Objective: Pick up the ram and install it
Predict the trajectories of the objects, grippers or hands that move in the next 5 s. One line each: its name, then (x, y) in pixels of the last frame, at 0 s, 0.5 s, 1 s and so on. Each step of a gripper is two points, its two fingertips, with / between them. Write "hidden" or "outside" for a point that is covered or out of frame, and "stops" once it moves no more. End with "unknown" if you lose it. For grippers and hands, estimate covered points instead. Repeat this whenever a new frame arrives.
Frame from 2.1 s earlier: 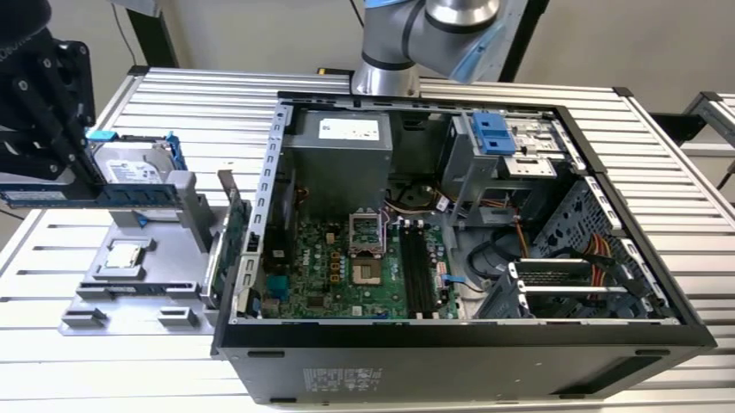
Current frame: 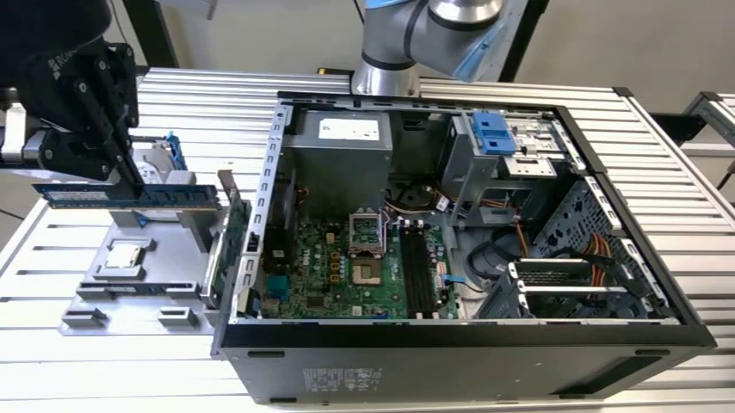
blue RAM stick: (129, 196) (136, 196) (143, 196) (150, 196) (158, 196) (168, 197) (178, 197) (188, 197) (199, 197) (210, 197) (221, 197)
gripper: (130, 190)/(130, 190) (135, 190)/(135, 190) (143, 190)/(143, 190) (151, 190)/(151, 190) (160, 190)/(160, 190) (173, 190)/(173, 190) (183, 190)/(183, 190) (193, 190)/(193, 190) (204, 191)/(204, 191) (215, 191)/(215, 191) (225, 191)/(225, 191)

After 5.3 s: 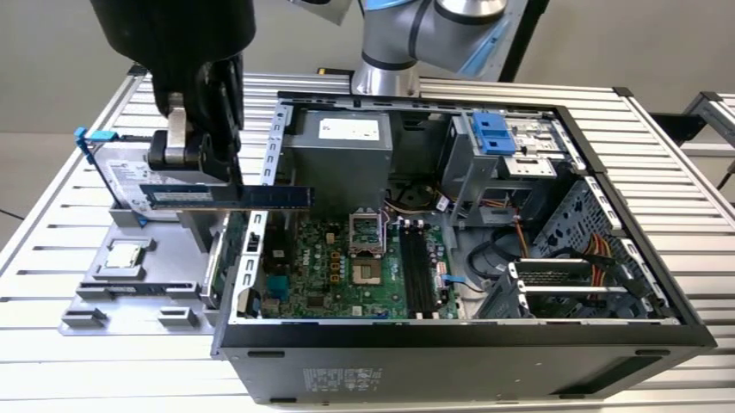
blue RAM stick: (227, 197) (239, 197) (250, 197) (261, 197) (270, 197) (279, 197) (289, 197) (298, 197) (307, 197) (315, 197) (322, 197)
gripper: (232, 191)/(232, 191) (243, 191)/(243, 191) (253, 191)/(253, 191) (263, 191)/(263, 191) (273, 192)/(273, 192) (282, 192)/(282, 192) (291, 192)/(291, 192) (300, 192)/(300, 192) (309, 192)/(309, 192) (317, 192)/(317, 192) (325, 192)/(325, 192)

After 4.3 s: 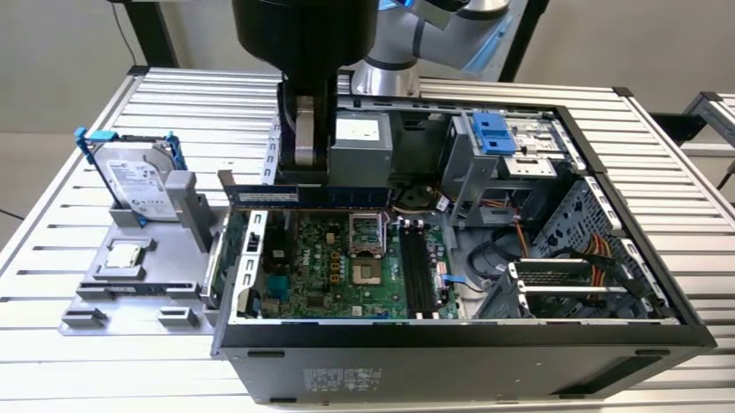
blue RAM stick: (312, 197) (320, 197) (328, 197) (338, 197) (348, 197) (354, 197) (359, 197) (363, 198) stops
gripper: (314, 192)/(314, 192) (322, 192)/(322, 192) (331, 192)/(331, 192) (340, 192)/(340, 192) (348, 193)/(348, 193) (356, 193)/(356, 193) (363, 193)/(363, 193) stops

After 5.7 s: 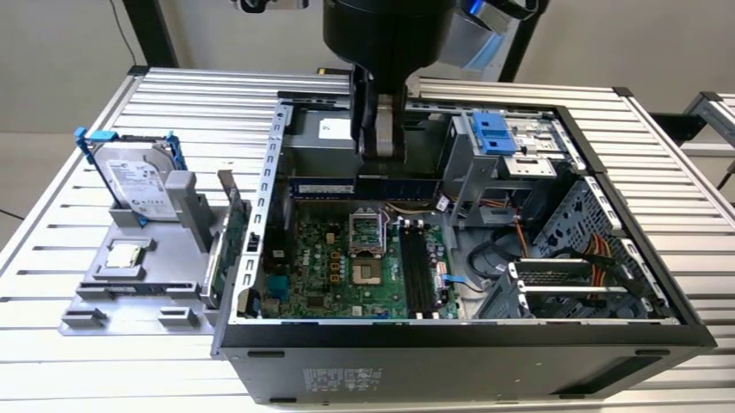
blue RAM stick: (365, 189) (365, 186) (365, 185) (365, 185) (366, 183) (366, 180) (367, 174) (369, 169) (373, 165) (380, 160) (387, 159)
gripper: (367, 184)/(367, 184) (366, 182)/(366, 182) (366, 180)/(366, 180) (366, 180)/(366, 180) (367, 179)/(367, 179) (368, 175)/(368, 175) (369, 170)/(369, 170) (370, 164)/(370, 164) (375, 160)/(375, 160) (383, 156)/(383, 156) (390, 154)/(390, 154)

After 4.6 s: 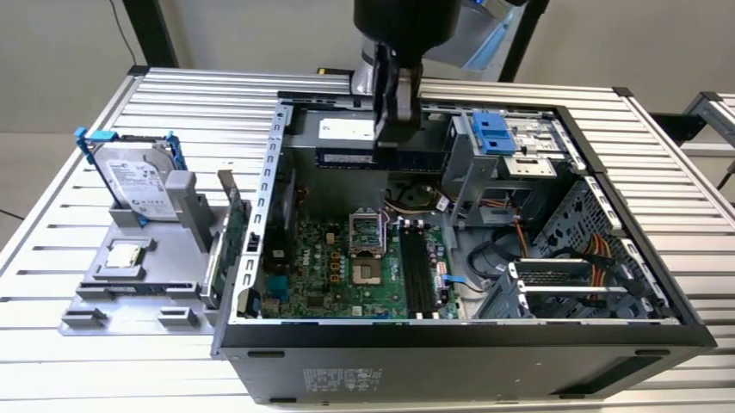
blue RAM stick: (381, 159) (389, 159) (396, 159) (403, 158) stops
gripper: (384, 156)/(384, 156) (392, 154)/(392, 154) (399, 155)/(399, 155) (405, 155)/(405, 155) stops

